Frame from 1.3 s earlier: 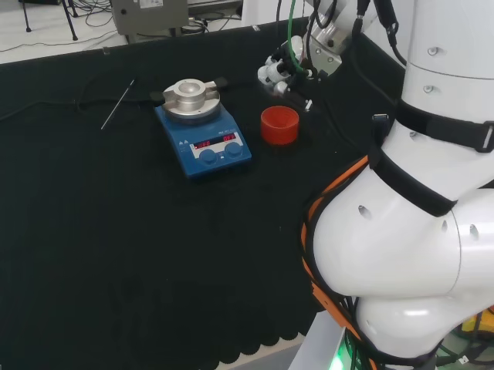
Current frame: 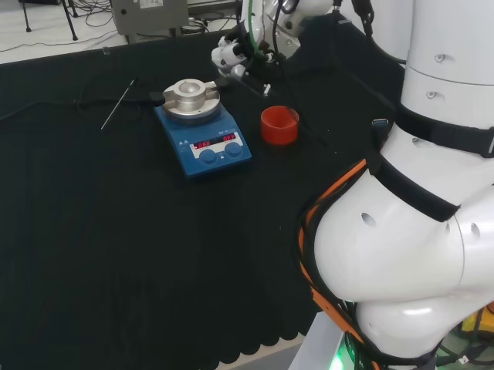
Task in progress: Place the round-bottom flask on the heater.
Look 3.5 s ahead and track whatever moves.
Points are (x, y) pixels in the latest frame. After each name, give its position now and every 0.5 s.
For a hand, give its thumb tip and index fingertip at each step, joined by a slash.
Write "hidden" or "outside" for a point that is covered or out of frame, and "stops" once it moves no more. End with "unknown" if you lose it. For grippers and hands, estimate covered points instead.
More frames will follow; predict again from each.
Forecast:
small clear round-bottom flask: (230, 70) (212, 74) (195, 78) (188, 84) stops
five-fingered robot hand: (235, 69)/(224, 66) (218, 73)/(206, 69) (201, 76)/(188, 73) (194, 81)/(182, 79) (195, 84)/(184, 82) (196, 83)/(184, 81) (198, 81)/(183, 78) (199, 79)/(181, 76)

